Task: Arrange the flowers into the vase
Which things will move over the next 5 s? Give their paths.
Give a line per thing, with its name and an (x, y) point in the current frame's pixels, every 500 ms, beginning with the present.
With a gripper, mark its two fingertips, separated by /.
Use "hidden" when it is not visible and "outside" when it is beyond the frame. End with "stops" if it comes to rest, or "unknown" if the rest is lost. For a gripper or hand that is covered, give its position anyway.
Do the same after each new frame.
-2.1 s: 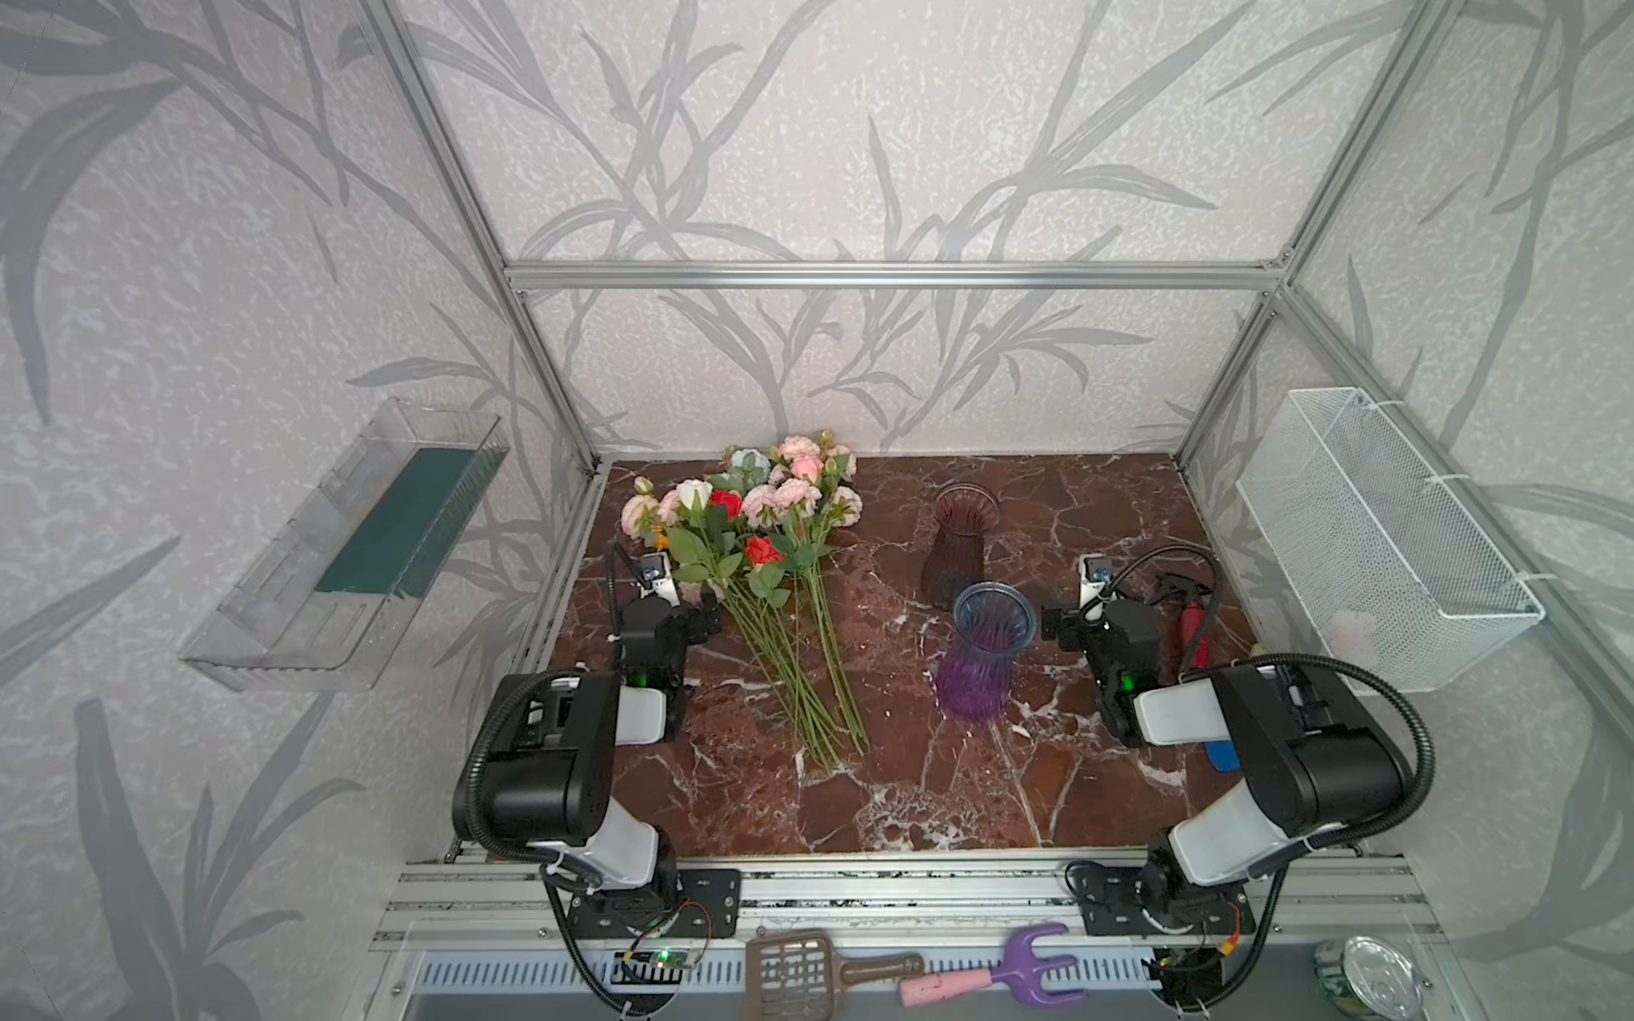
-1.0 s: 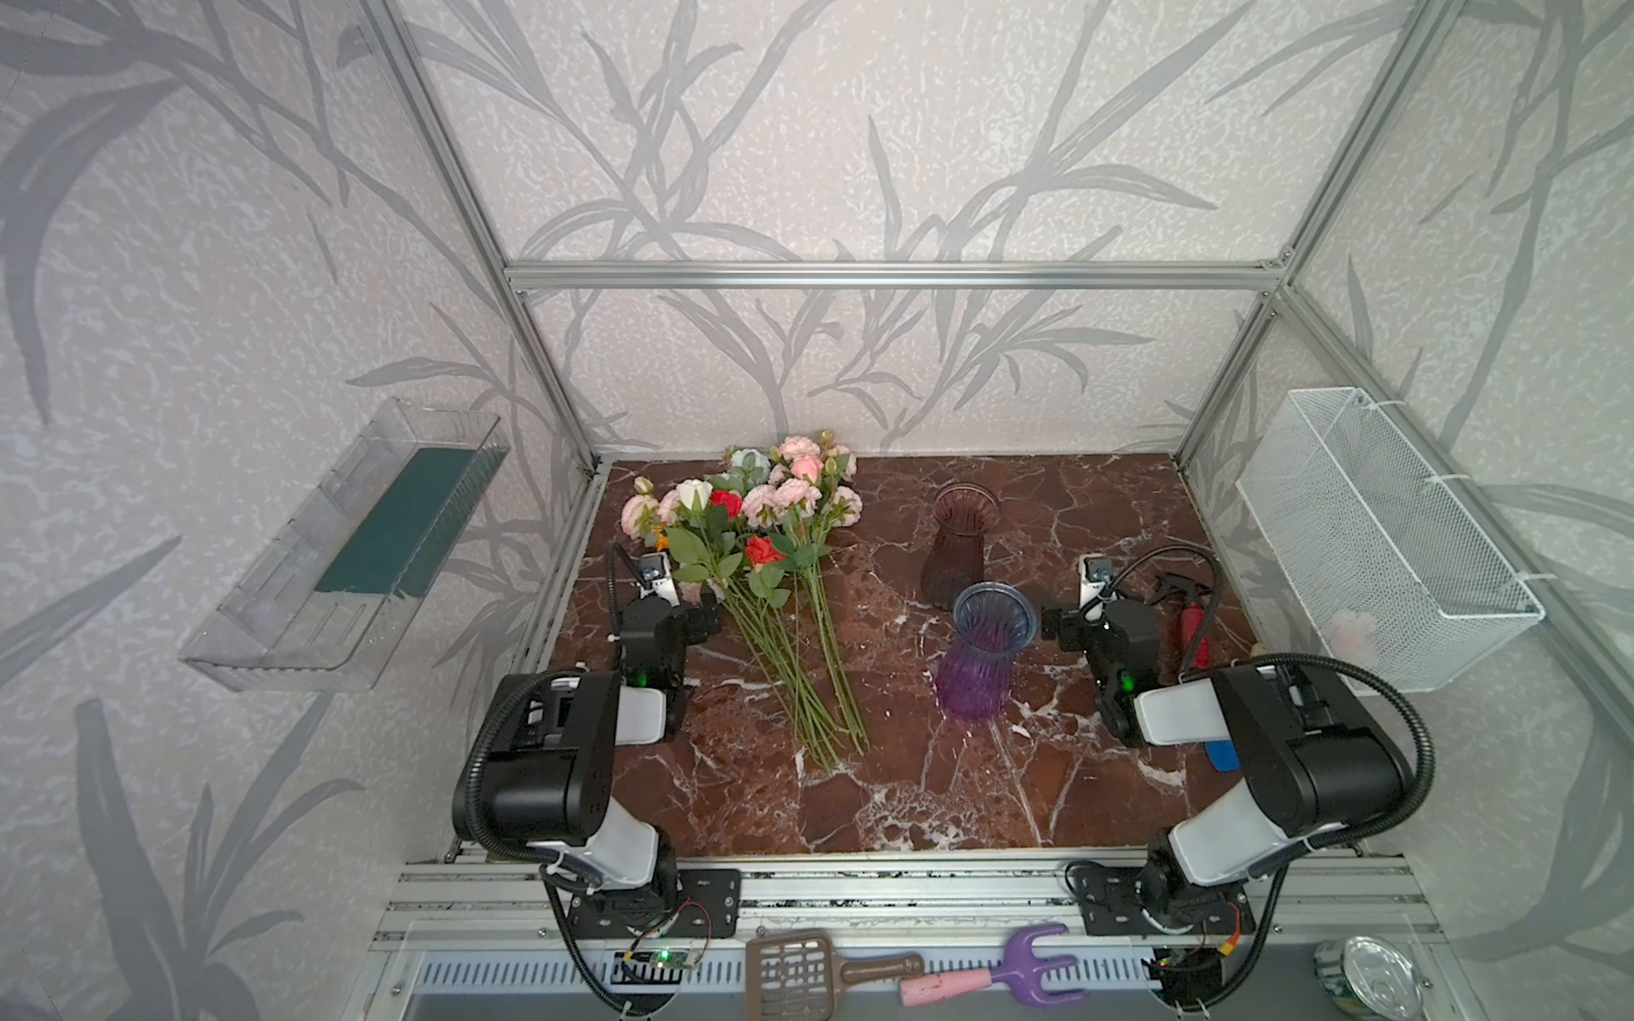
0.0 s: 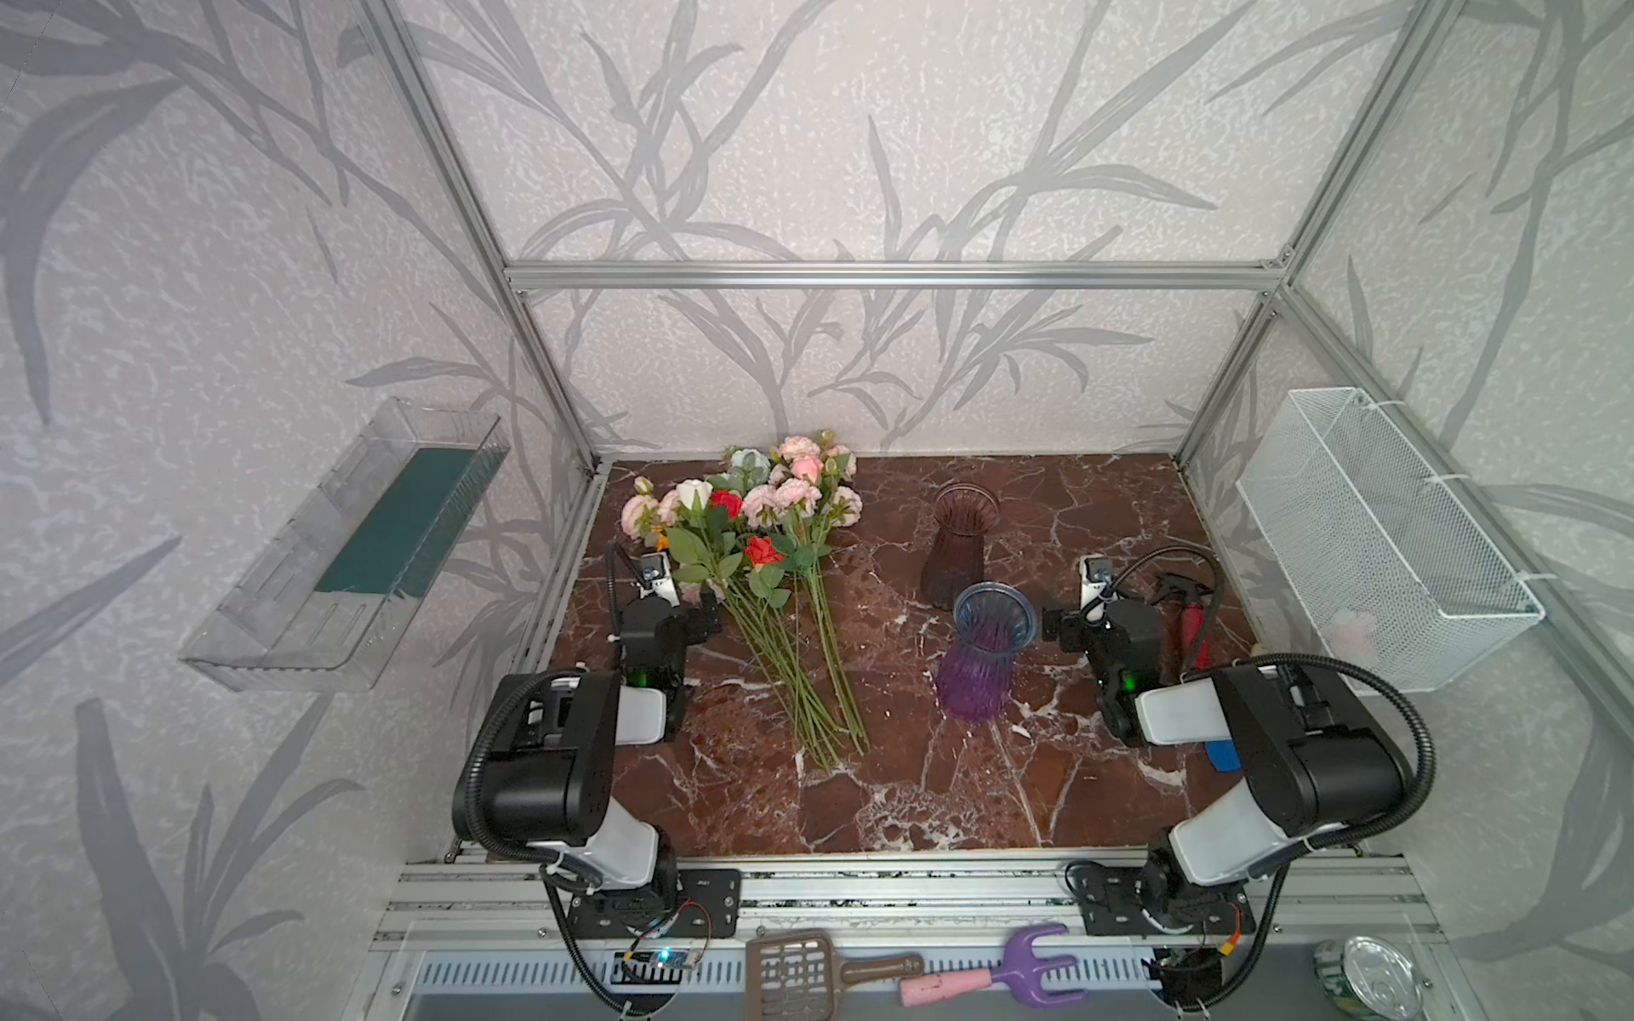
dark red glass vase: (957, 546) (957, 546) (957, 546) (957, 546) (957, 546) (954, 545) (931, 523) (915, 506) stops
robot's left gripper: (643, 593)/(704, 584) (569, 551)/(642, 527) (589, 502)/(646, 465) (696, 493)/(725, 467) (708, 511)/(738, 487) (709, 513)/(738, 489) (710, 515)/(739, 491) (709, 515)/(739, 490) (711, 514)/(741, 491) (778, 524)/(805, 509) (807, 540)/(834, 527)
robot's right gripper: (1051, 592)/(1110, 586) (1102, 499)/(1172, 510) (1083, 483)/(1108, 493) (1008, 480)/(1036, 485) (992, 504)/(1015, 508) (977, 503)/(987, 505) (956, 486)/(961, 487) (933, 455)/(952, 457) (955, 442)/(985, 442) (1031, 546)/(1063, 542) (1022, 610)/(1053, 609)

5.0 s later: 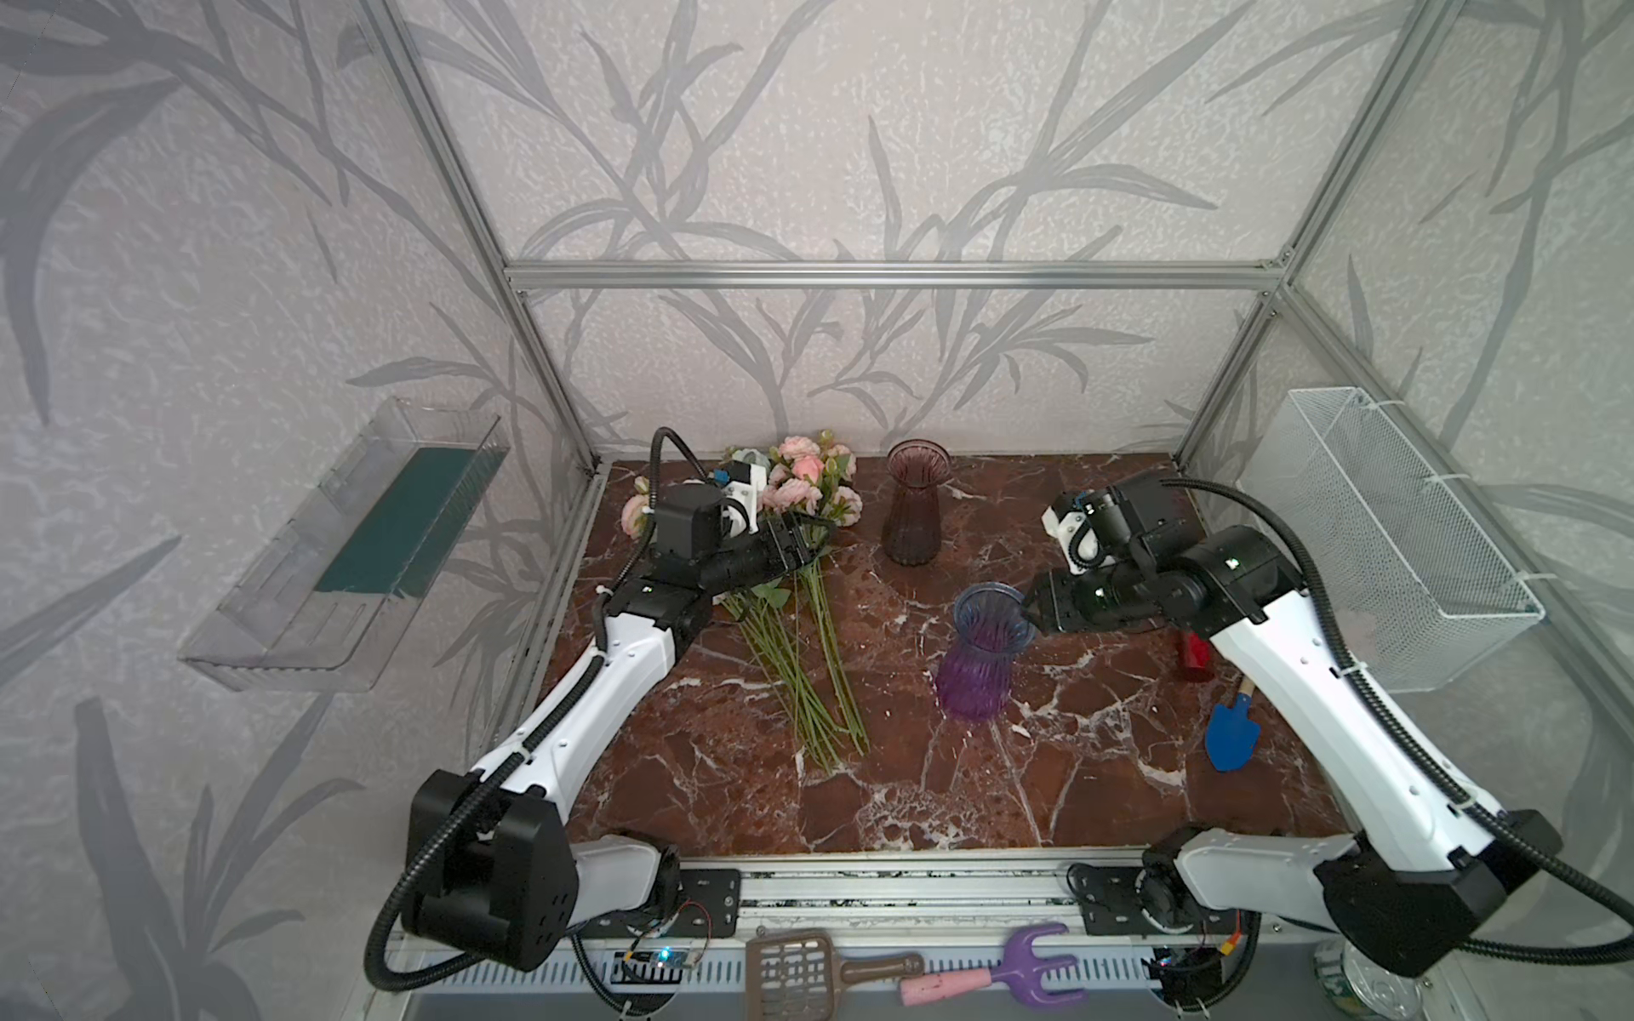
purple and blue glass vase: (983, 651) (965, 634) (946, 618) (932, 605) stops
pink flower stem: (812, 574) (812, 574) (812, 574) (812, 574) (812, 574) (812, 574) (803, 550) (785, 513) (807, 456) (922, 353) (1000, 337)
robot's left gripper: (807, 540)/(834, 527) (809, 539)/(835, 526) (807, 541)/(834, 530) (795, 560)/(823, 548) (821, 592)/(846, 588) (812, 611)/(822, 610) (813, 600)/(813, 600) (769, 550)/(769, 550) (785, 528)/(785, 528) (887, 466)/(888, 466) (945, 395)/(945, 396)
robot's right gripper: (1022, 610)/(1053, 609) (1015, 620)/(1024, 620) (992, 594)/(996, 595) (958, 564)/(973, 566) (1000, 545)/(1023, 546) (1058, 620)/(1077, 619) (1060, 619)/(1077, 617) (1061, 615)/(1077, 614) (1034, 598)/(1048, 593) (1028, 593)/(1046, 585) (1069, 600)/(1101, 588)

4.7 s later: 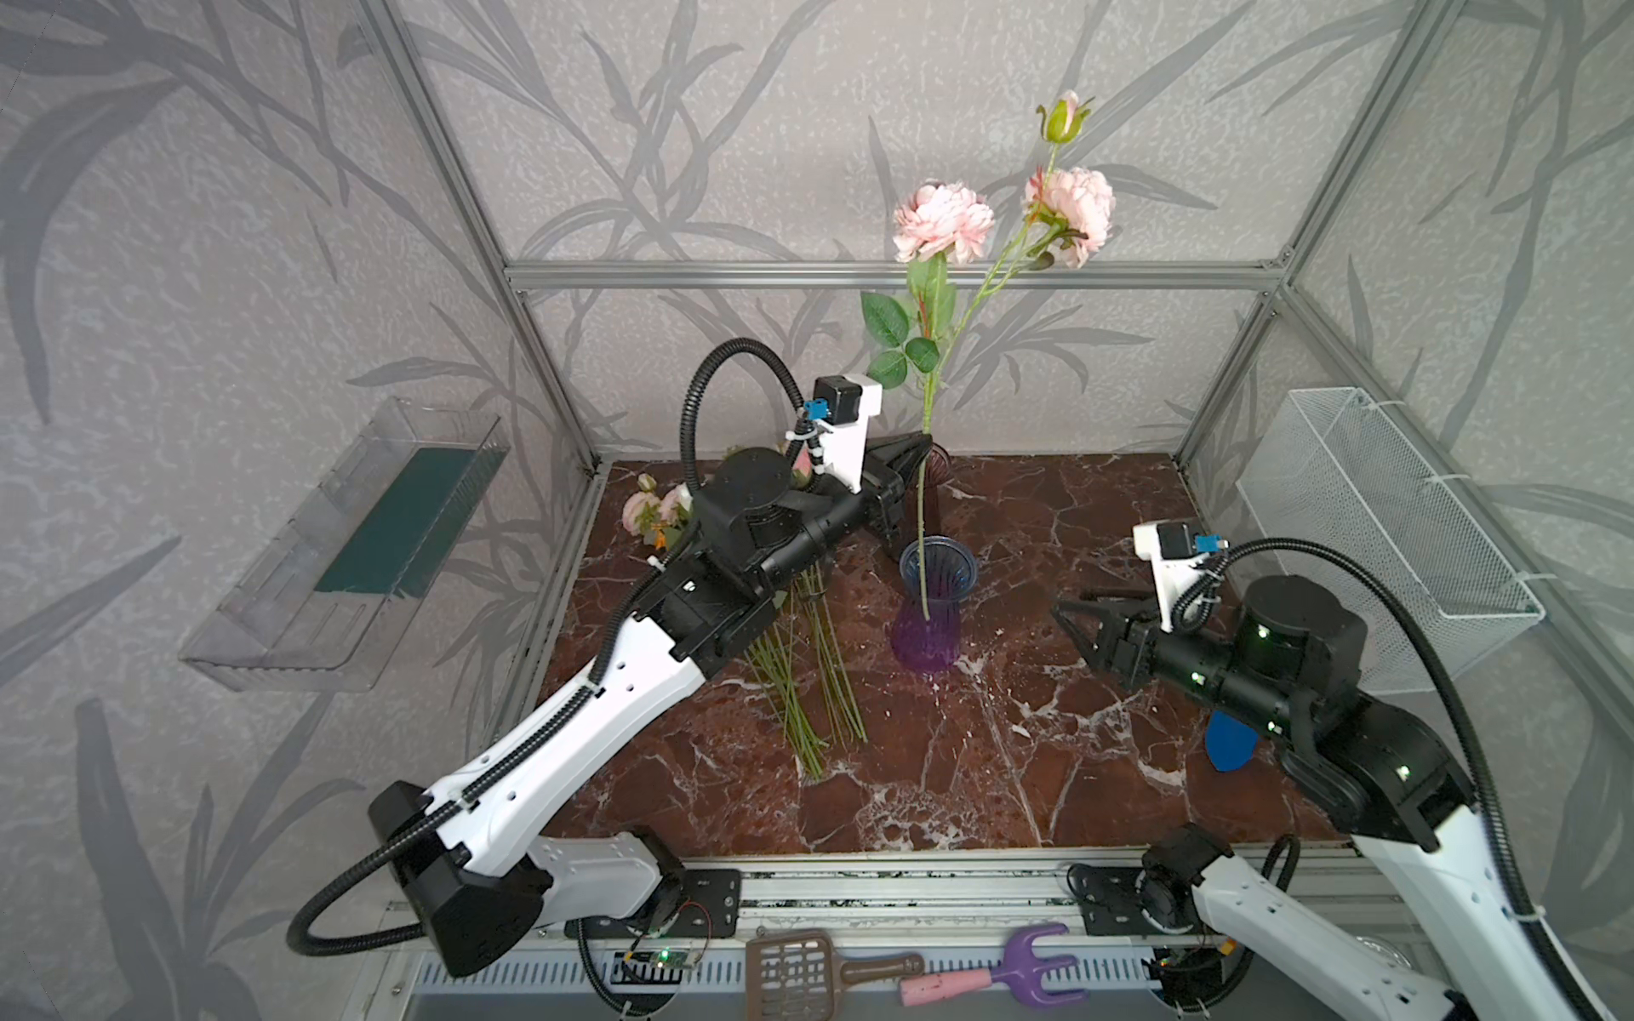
pink flower stem: (980, 299) (1013, 362) (1033, 422) (1009, 456) (1001, 480) stops
robot's left gripper: (922, 435)/(922, 435) (951, 392)/(951, 392) (972, 490)/(972, 490) (963, 530)/(963, 530) (940, 542)/(952, 548) (872, 528)/(906, 540) (733, 616)/(786, 608) (717, 636)/(756, 619) (810, 620)/(829, 614) (832, 632)/(846, 627) (843, 611)/(843, 611)
robot's right gripper: (1051, 605)/(1078, 594) (1070, 598)/(1104, 589) (1059, 596)/(1098, 586) (1072, 612)/(1112, 602) (1084, 630)/(1125, 619) (1080, 645)/(1120, 629) (1063, 653)/(1091, 650) (1040, 663)/(1056, 662) stops

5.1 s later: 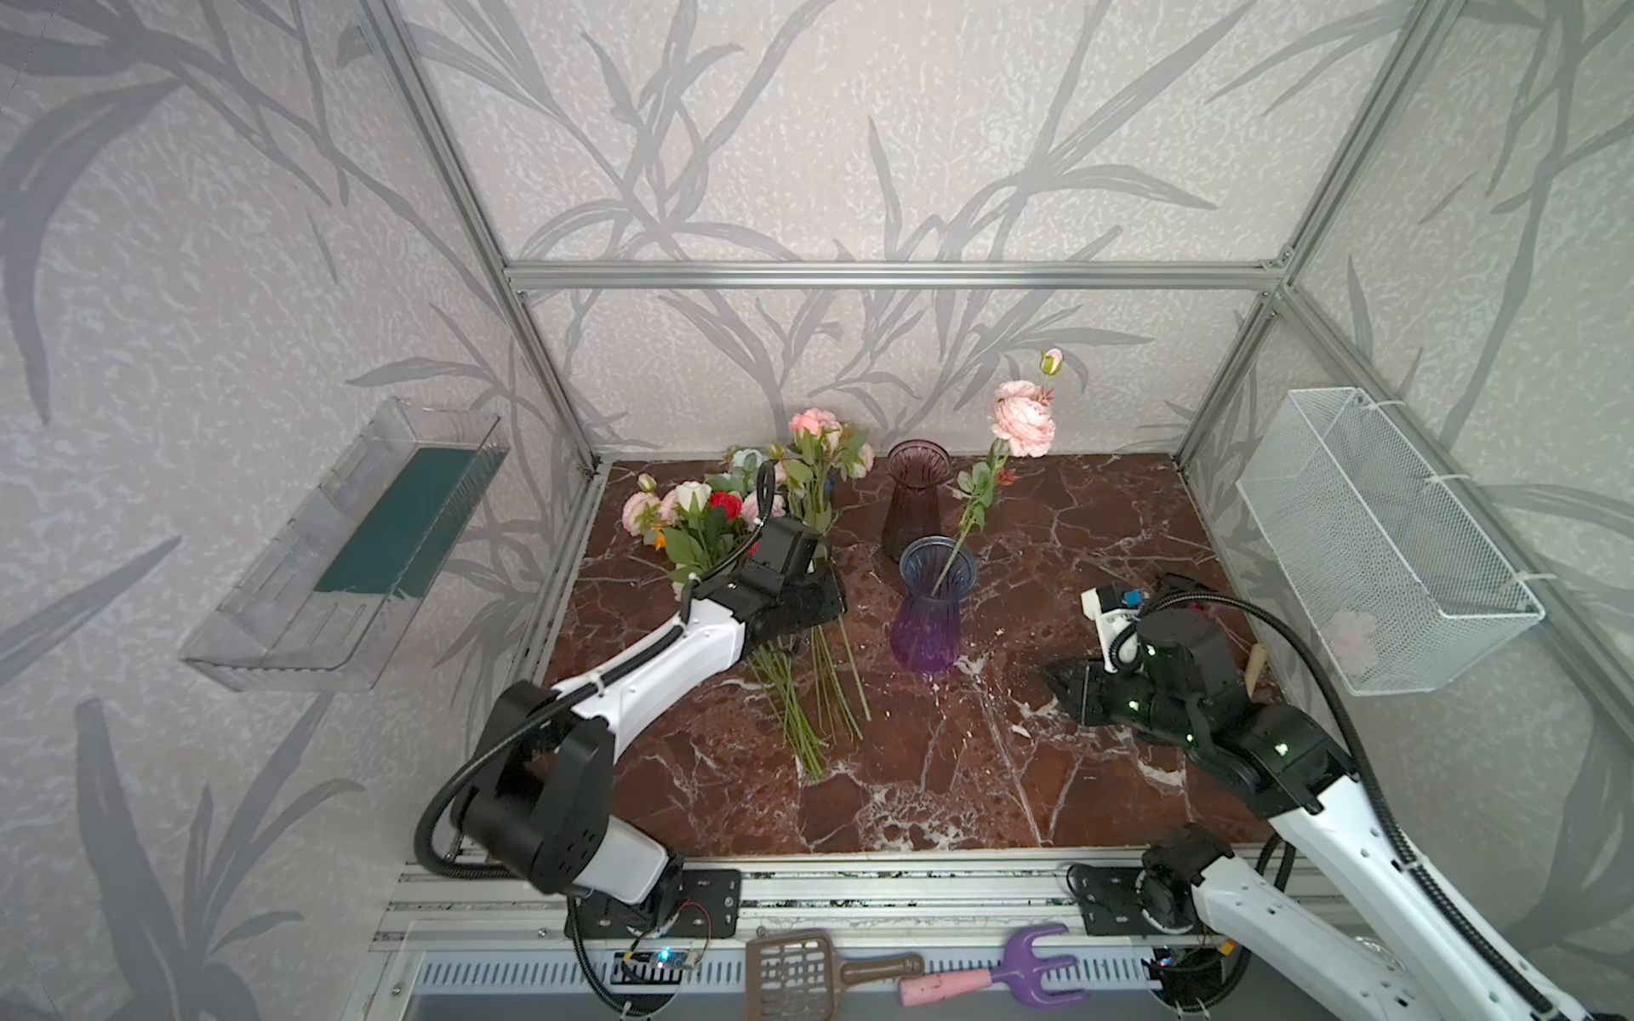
pink flower stem: (825, 526) (785, 482) (844, 443) (902, 404) (1021, 416) (1014, 406) (1018, 410) (1018, 405) (1018, 398) (1021, 389) (1050, 251)
robot's left gripper: (839, 594)/(839, 594) (810, 566)/(810, 566) (814, 546)/(814, 546) (859, 580)/(859, 580) (911, 614)/(912, 614) (922, 620)/(922, 621) (921, 618)/(921, 618) (913, 609)/(913, 610) (914, 609)/(915, 610) (900, 597)/(928, 620) (764, 575)/(817, 594)
robot's right gripper: (1041, 671)/(1050, 671) (1040, 670)/(1051, 670) (1037, 661)/(1051, 660) (1025, 591)/(1042, 586) (980, 536)/(993, 522) (948, 518)/(958, 513) (946, 510)/(957, 506) (947, 522)/(960, 518) (930, 526)/(936, 523) (919, 526)/(919, 526) (940, 409)/(941, 408)

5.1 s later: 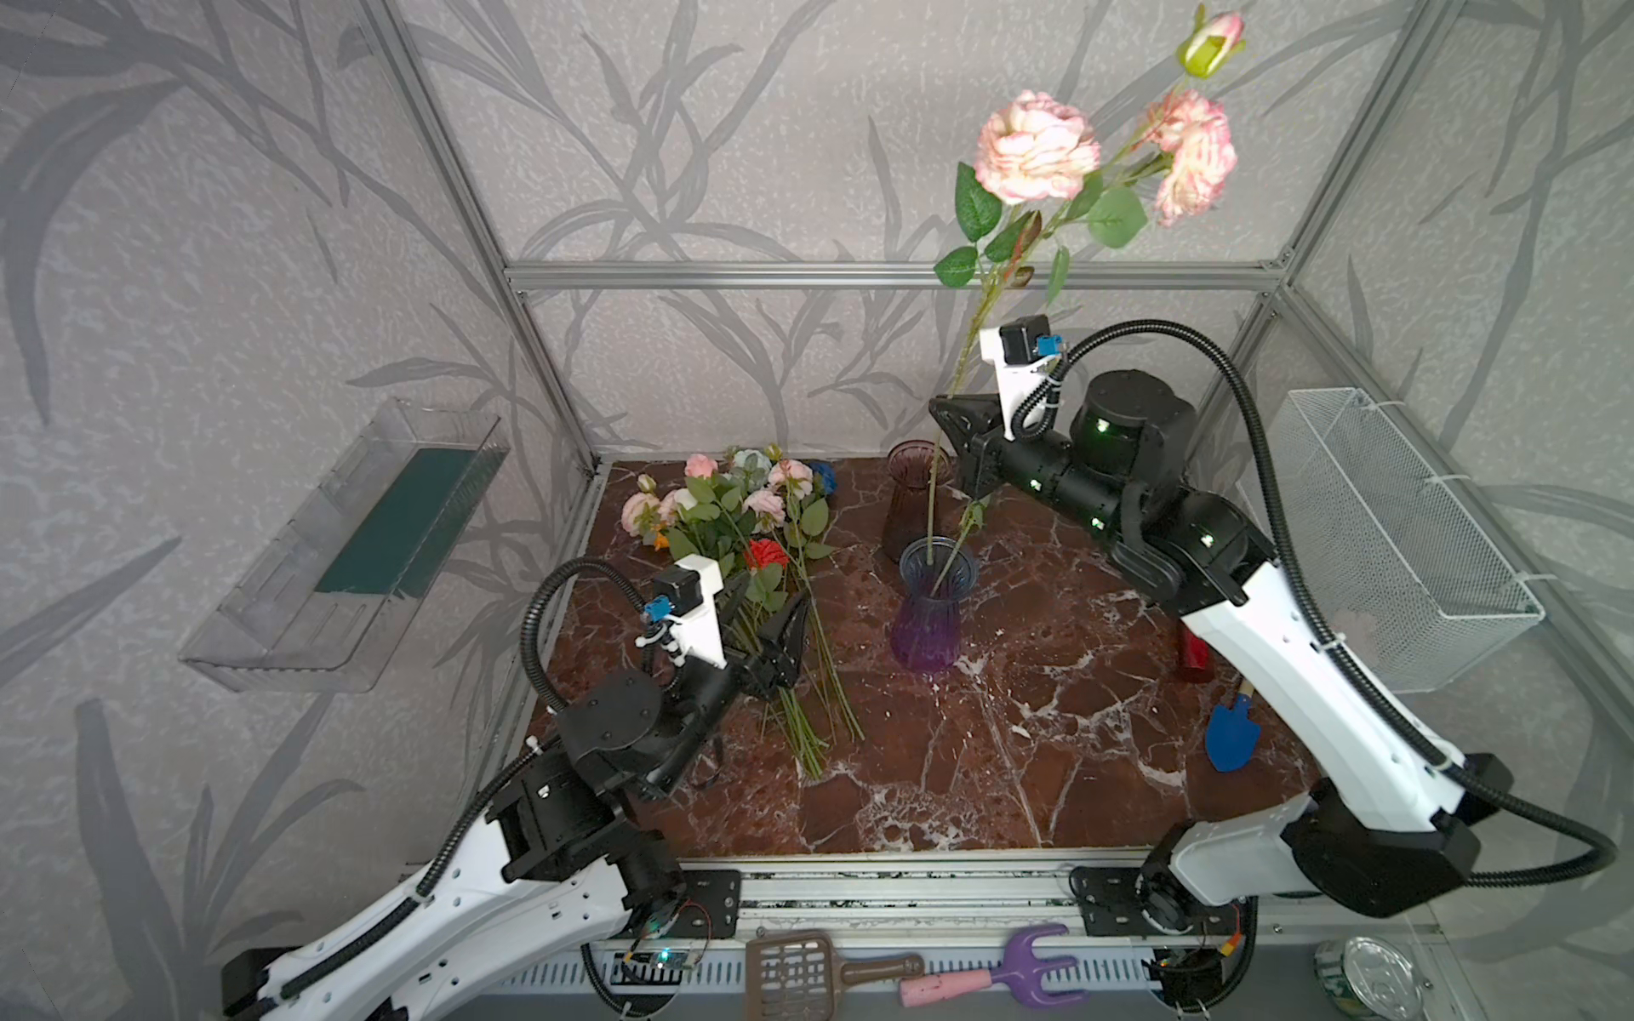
pink flower stem: (1054, 230) (971, 338) (938, 407) (900, 432) (901, 424) (911, 421) (899, 426) stops
pink flower stem: (809, 569) (809, 569) (809, 569) (809, 569) (809, 569) (809, 569) (809, 569) (809, 569) (807, 561) (802, 541) (768, 485)
robot's left gripper: (754, 575)/(808, 592) (750, 579)/(806, 593) (753, 590)/(809, 604) (754, 592)/(811, 606) (766, 597)/(821, 608) (762, 610)/(799, 608) (796, 579)/(825, 575) (801, 597)/(819, 596) (811, 595)/(812, 595) (806, 565)/(806, 565) (782, 553)/(782, 553)
robot's right gripper: (935, 402)/(936, 402) (924, 483)/(924, 482) (926, 524)/(935, 520) (937, 525)/(947, 521) (957, 525)/(969, 520) (1020, 564)/(1033, 560) (1048, 655)/(1074, 650) (1063, 651)/(1091, 648) (1064, 651)/(1091, 648) (1063, 651)/(1087, 648) (1050, 644)/(1071, 639)

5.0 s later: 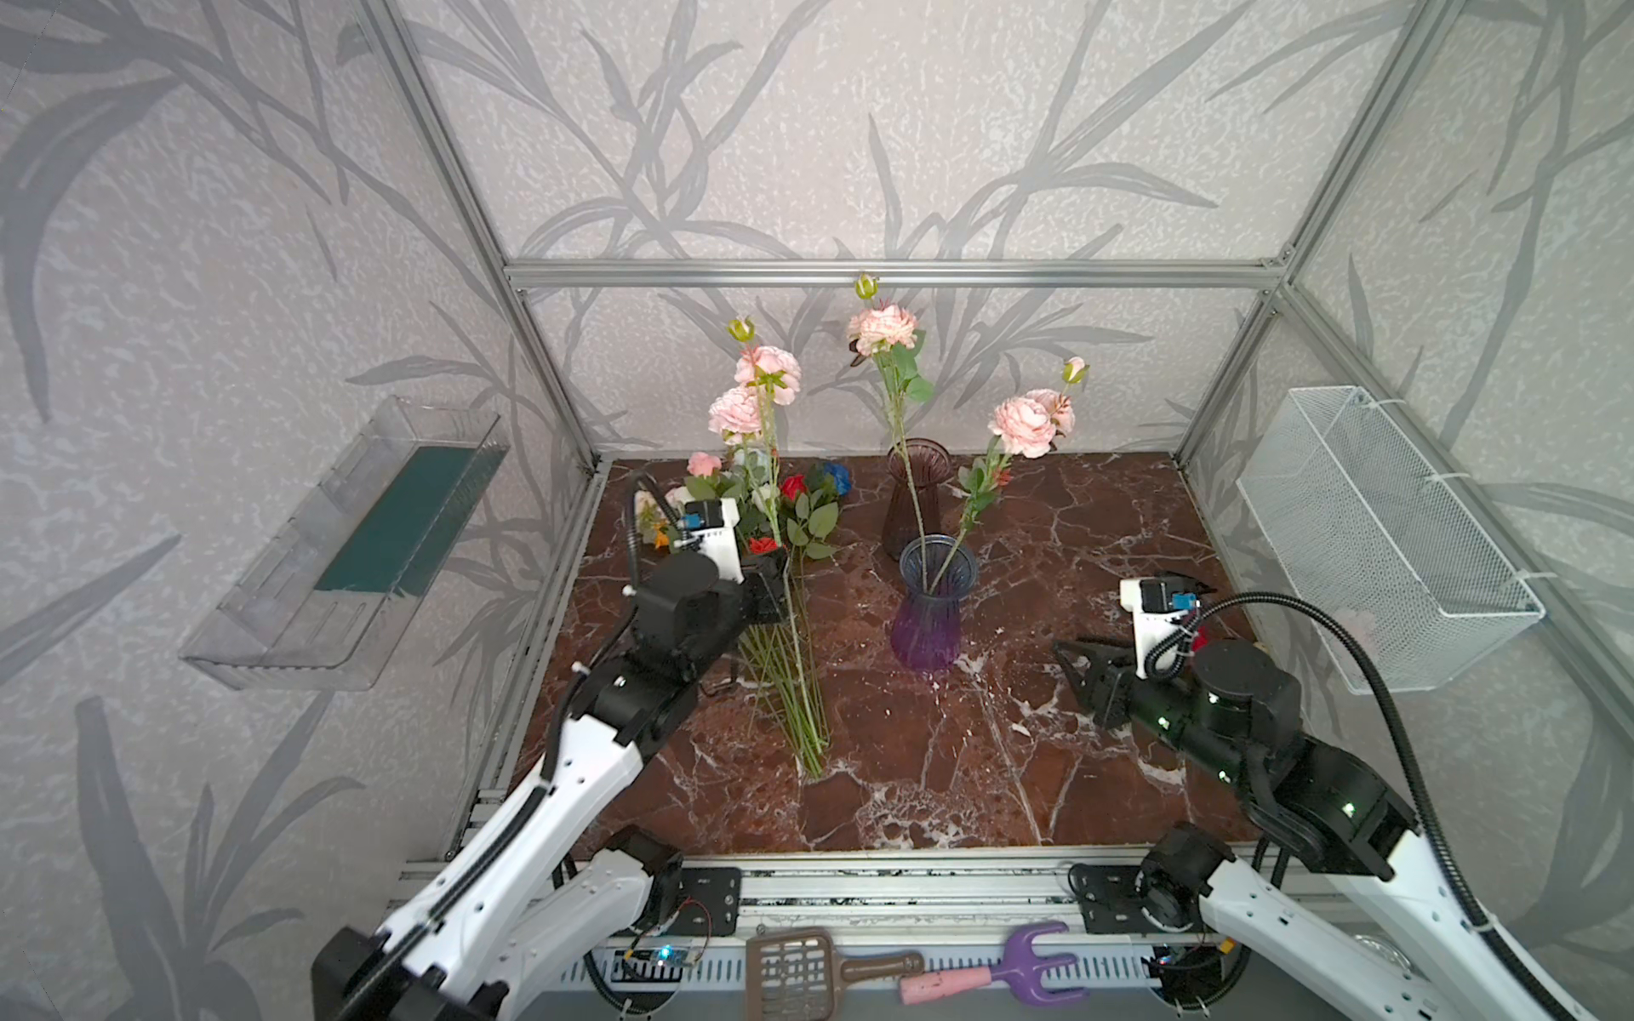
pink flower stem: (768, 485) (830, 447) (864, 442) (868, 439) (955, 327) (985, 299) (963, 378) (965, 408) (938, 441) (927, 454) (927, 454)
robot's left gripper: (782, 553)/(782, 553) (841, 552)/(841, 552) (870, 557)/(870, 557) (847, 553)/(872, 567) (693, 606)/(727, 599) (670, 629)/(703, 615) (678, 629)/(712, 615) (679, 627)/(712, 613) (682, 627)/(715, 612) (686, 624)/(720, 610) (700, 627)/(737, 613)
robot's right gripper: (1050, 644)/(1071, 639) (948, 613)/(966, 599) (868, 610)/(884, 595) (861, 593)/(861, 592) (920, 508)/(922, 507) (951, 437)/(953, 437) (949, 498)/(951, 497) (948, 526)/(951, 525) (942, 541)/(949, 539) (944, 553)/(950, 551) (970, 551)/(978, 549)

